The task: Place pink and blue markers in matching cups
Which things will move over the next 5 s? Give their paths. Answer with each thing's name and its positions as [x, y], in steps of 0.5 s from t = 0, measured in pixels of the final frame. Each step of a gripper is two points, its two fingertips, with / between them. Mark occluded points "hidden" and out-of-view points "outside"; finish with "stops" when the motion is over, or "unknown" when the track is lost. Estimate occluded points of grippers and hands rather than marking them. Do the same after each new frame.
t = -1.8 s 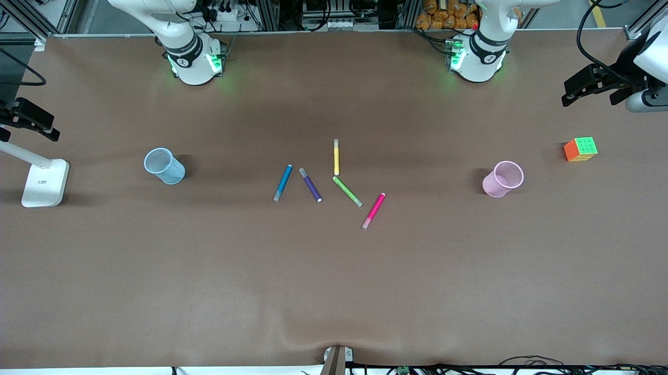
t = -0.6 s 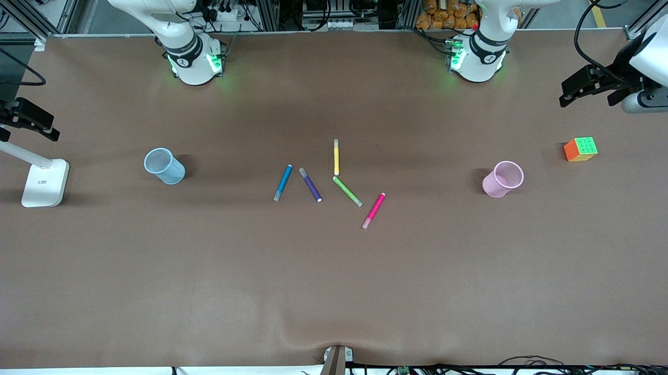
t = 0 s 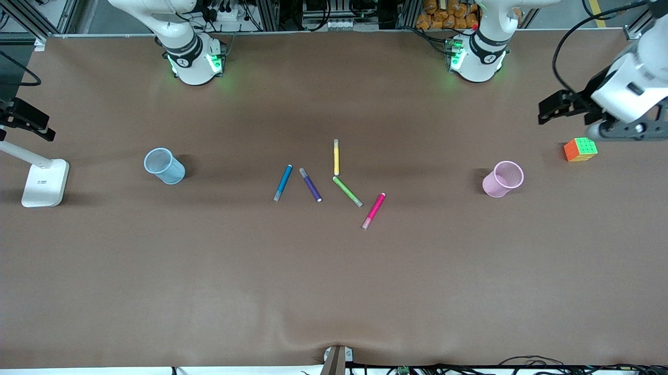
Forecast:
robot's left gripper: [543, 123]/[585, 122] [515, 139]/[555, 141] [488, 134]/[528, 140] [475, 147]/[513, 153] [464, 152]/[501, 159] [448, 157]/[483, 166] [437, 159]/[471, 168] [433, 158]/[467, 167] [410, 173]/[442, 182] [378, 188]/[403, 200] [364, 207]/[385, 218]
robot's right gripper: [5, 137]/[52, 137] [4, 137]/[51, 137] [6, 139]/[53, 139] [8, 142]/[54, 142] outside/[39, 127] outside/[39, 128] [2, 128]/[46, 129] [4, 128]/[48, 129] [14, 129]/[58, 128] [12, 129]/[57, 128] [32, 147]/[73, 147]

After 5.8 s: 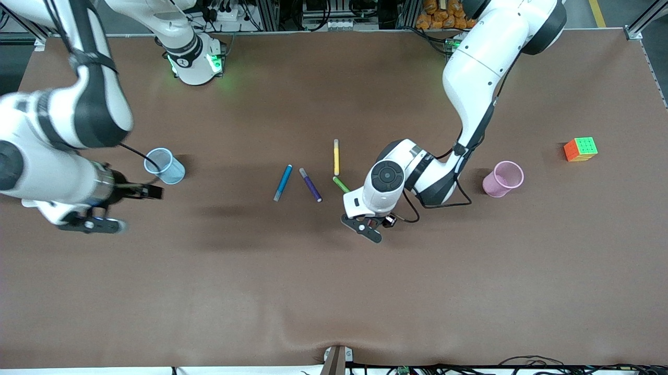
pink marker: hidden hidden hidden hidden hidden [481, 185] [511, 183] [503, 177] [508, 173] [522, 175] hidden
blue marker: [283, 182] [283, 182] [283, 182] [283, 182] [283, 182] [282, 183] [280, 184] [253, 190] [194, 192] [159, 183] [157, 180]
robot's left gripper: [363, 215]/[377, 223] [362, 217]/[374, 224] [366, 220]/[370, 223] [376, 226]/[381, 228] [430, 220]/[436, 222] [478, 195]/[485, 197] [512, 195]/[520, 196] [509, 190]/[515, 188] [515, 184]/[520, 180] [537, 184]/[541, 179] [541, 183]/[544, 177]
robot's right gripper: [122, 193]/[158, 195] [195, 201]/[224, 206] [246, 198]/[271, 203] [259, 199]/[277, 203] [266, 196]/[280, 199] [270, 196]/[280, 199] [272, 200]/[276, 201] [251, 211]/[256, 211] [192, 216]/[197, 214] [159, 204]/[163, 200] [160, 188]/[162, 184]

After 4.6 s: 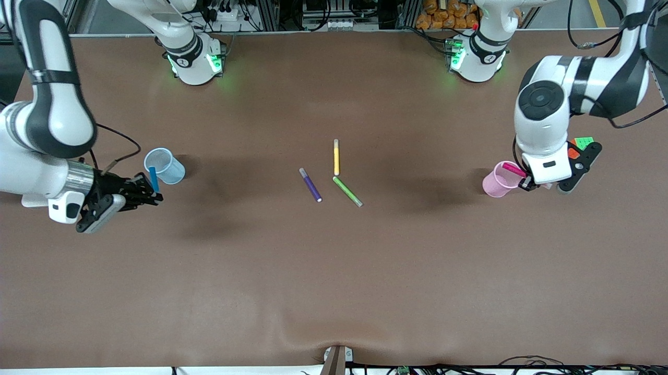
pink marker: [524, 175] hidden hidden hidden hidden hidden hidden hidden [509, 180] stops
blue marker: [155, 182] [157, 179] [160, 176] [163, 173] stops
robot's left gripper: [539, 183]/[542, 178] [540, 183]/[543, 178] [538, 184]/[540, 178] [533, 185]/[535, 177] [525, 195]/[535, 167] [529, 194]/[540, 164] [529, 189]/[543, 158] [530, 182]/[551, 151] [525, 173]/[555, 144] [531, 159]/[566, 134] [541, 152]/[584, 137]
robot's right gripper: [158, 202]/[161, 198] [161, 187]/[163, 183] [159, 180]/[160, 176] [167, 182]/[168, 177] [163, 180]/[164, 175] [154, 189]/[157, 165] [120, 195]/[129, 168] [95, 188]/[122, 171] [60, 174]/[106, 167] [17, 140]/[68, 135] [14, 104]/[63, 103]

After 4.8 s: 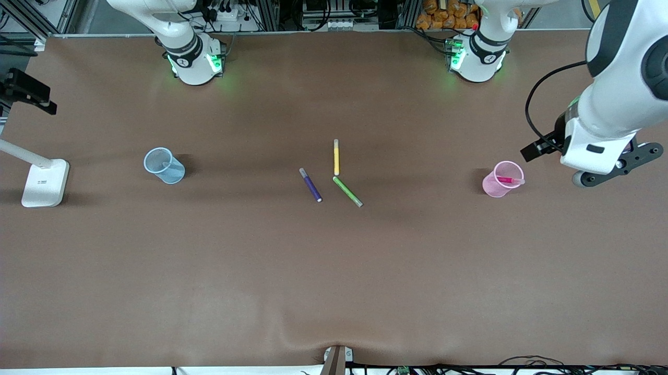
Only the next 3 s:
robot's left gripper: [534, 155]/[573, 135] [555, 141]/[599, 131] [587, 122]/[635, 118] [566, 119]/[612, 118] [573, 117]/[620, 117] [567, 111]/[611, 111] [575, 106]/[621, 104]
robot's right gripper: [4, 113]/[55, 110] [20, 100]/[66, 104] [19, 101]/[64, 106] [13, 106]/[60, 108] [17, 108]/[63, 110] stops

